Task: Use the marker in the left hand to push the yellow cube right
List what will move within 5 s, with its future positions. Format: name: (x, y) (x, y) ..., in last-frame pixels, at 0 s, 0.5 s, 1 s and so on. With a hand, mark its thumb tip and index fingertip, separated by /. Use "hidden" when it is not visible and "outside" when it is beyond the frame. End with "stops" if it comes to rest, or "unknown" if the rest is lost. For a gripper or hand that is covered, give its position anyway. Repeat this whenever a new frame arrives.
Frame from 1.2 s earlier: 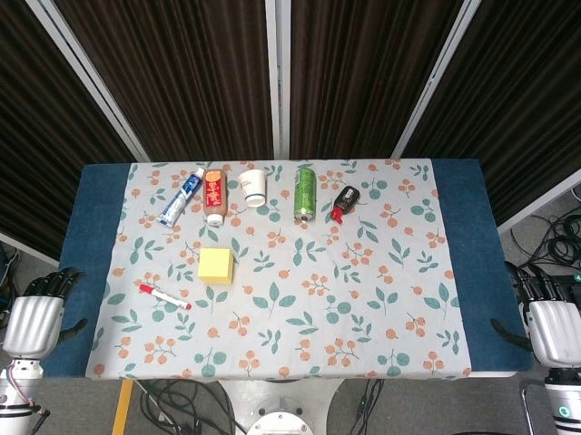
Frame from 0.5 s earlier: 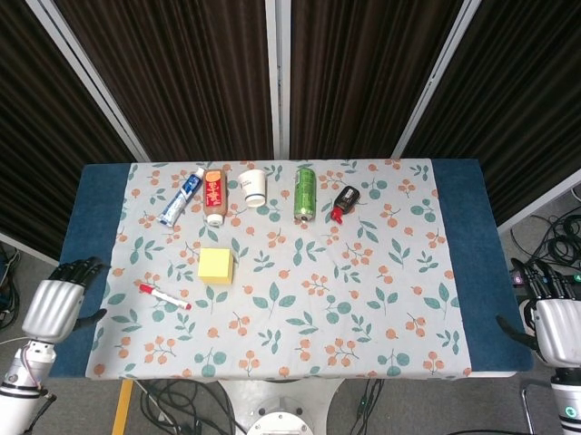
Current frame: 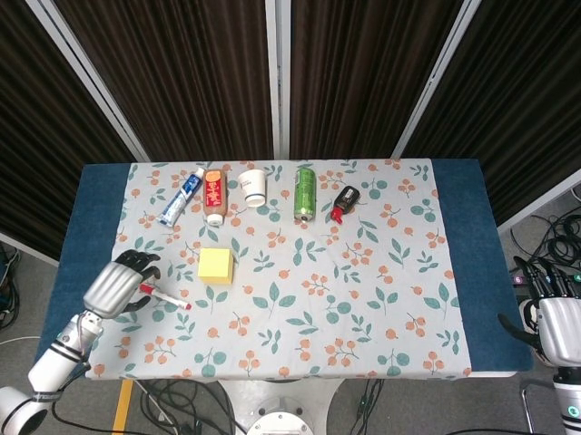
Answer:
white marker with red cap: (164, 296) (164, 296) (164, 296) (164, 296) (164, 296) (164, 296) (164, 296) (164, 296) (161, 288) (168, 277) (183, 268)
left robot hand: (149, 298)/(159, 275) (163, 309)/(175, 285) (161, 308)/(172, 285) (162, 303)/(168, 289) (161, 301)/(166, 290) (162, 300)/(166, 291) (163, 299)/(166, 290) (162, 299)/(166, 290) (158, 291)/(160, 282) (163, 281)/(164, 271) (178, 272)/(180, 263)
right robot hand: (499, 314)/(515, 257) (501, 316)/(517, 259) (501, 317)/(518, 260) (501, 318)/(519, 260) (502, 318)/(520, 261) (502, 319)/(521, 262) (503, 318)/(521, 262) (504, 319)/(522, 263) (505, 318)/(524, 262) (509, 317)/(528, 260) (513, 316)/(533, 259)

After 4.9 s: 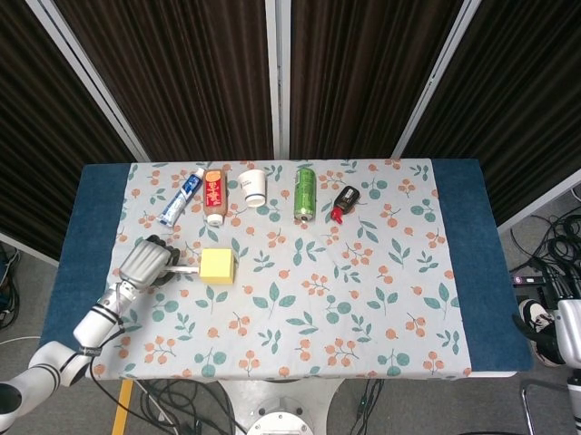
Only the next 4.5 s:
white marker with red cap: (178, 268) (202, 266) (219, 256) (224, 253) (229, 251) (253, 246) (269, 243) (243, 244) (198, 260) (186, 264)
yellow cube: (217, 266) (240, 262) (257, 253) (266, 250) (272, 248) (292, 245) (307, 242) (305, 245) (300, 247) (300, 247)
left robot hand: (172, 273)/(174, 264) (199, 268)/(202, 259) (215, 258)/(218, 249) (220, 255)/(223, 247) (226, 254)/(227, 245) (249, 249)/(252, 240) (266, 246)/(269, 238) (241, 248)/(244, 239) (196, 265)/(199, 256) (175, 275)/(182, 246)
right robot hand: (513, 315)/(532, 258) (516, 319)/(536, 261) (517, 320)/(539, 263) (517, 321)/(540, 264) (518, 320)/(542, 264) (520, 320)/(545, 264) (524, 321)/(549, 265) (523, 321)/(548, 265) (516, 319)/(537, 262) (517, 319)/(540, 263)

